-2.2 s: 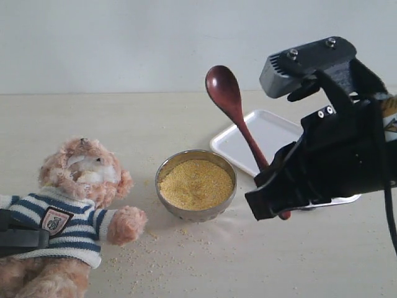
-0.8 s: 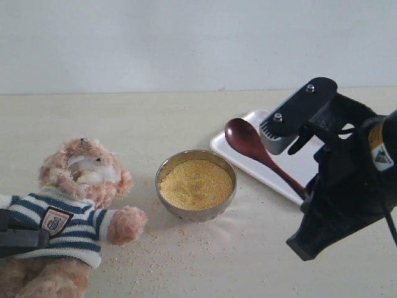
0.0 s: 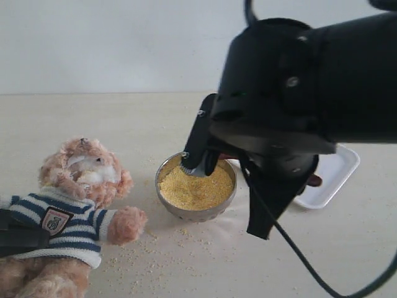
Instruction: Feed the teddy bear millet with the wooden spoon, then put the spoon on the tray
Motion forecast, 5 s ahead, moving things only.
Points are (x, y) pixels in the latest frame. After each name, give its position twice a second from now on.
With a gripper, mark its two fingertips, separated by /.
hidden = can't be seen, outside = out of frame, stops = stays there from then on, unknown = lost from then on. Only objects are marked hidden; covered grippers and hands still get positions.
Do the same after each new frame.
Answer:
dark red wooden spoon: (251, 163) hidden hidden hidden hidden hidden (217, 184) (220, 188) (222, 191) (218, 193) (215, 181)
right gripper: (273, 177)/(278, 168) (236, 179)/(238, 170) (225, 177)/(226, 168) (222, 180)/(222, 170) (221, 183)/(221, 173) (221, 185)/(221, 176) (236, 190)/(237, 181) (241, 197)/(243, 187) (244, 201)/(247, 192) (237, 207)/(241, 198) (234, 200)/(240, 191)

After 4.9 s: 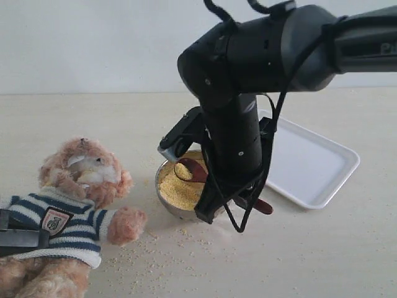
dark red wooden spoon: (218, 183) (204, 176) (136, 166) (128, 164) (121, 161) hidden hidden (87, 183) (102, 178) (104, 157) (96, 162)
right gripper: (237, 201)/(243, 192) (225, 197)/(232, 189) (165, 189)/(172, 181) (153, 179)/(158, 170) (137, 173)/(140, 163) (113, 185)/(115, 175) (106, 204)/(109, 194) (111, 213)/(116, 204) (127, 210)/(134, 202) (129, 193)/(136, 184) (120, 197)/(128, 188)

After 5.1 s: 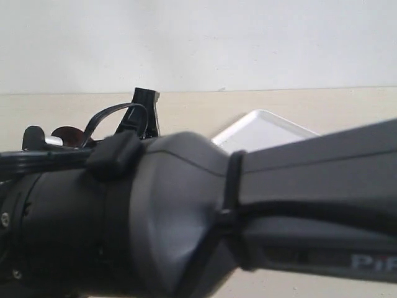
dark red wooden spoon: (94, 165) hidden (284, 171) (297, 150) (292, 155) (292, 158) stops
right gripper: (118, 199)/(126, 190) (193, 194)/(201, 185) (298, 201)/(309, 194) (304, 179)/(317, 175) (299, 180)/(310, 177) (292, 179)/(310, 176) (310, 167)/(340, 168) (355, 174)/(375, 178) (390, 189)/(396, 195) (391, 184)/(396, 190) outside

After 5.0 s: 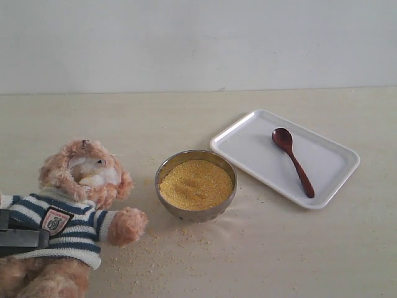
teddy bear in striped sweater: (64, 223) (64, 223) (64, 223) (63, 211) (70, 220) (82, 225) (86, 224) stops
left gripper: (48, 239)/(43, 253) (48, 239)/(43, 253) (48, 239)/(43, 253) (51, 216)/(47, 230) (64, 223)/(58, 237) (79, 219)/(72, 235) (57, 202)/(35, 226) (22, 183)/(0, 208) (19, 169)/(0, 192) (20, 158)/(0, 181) outside

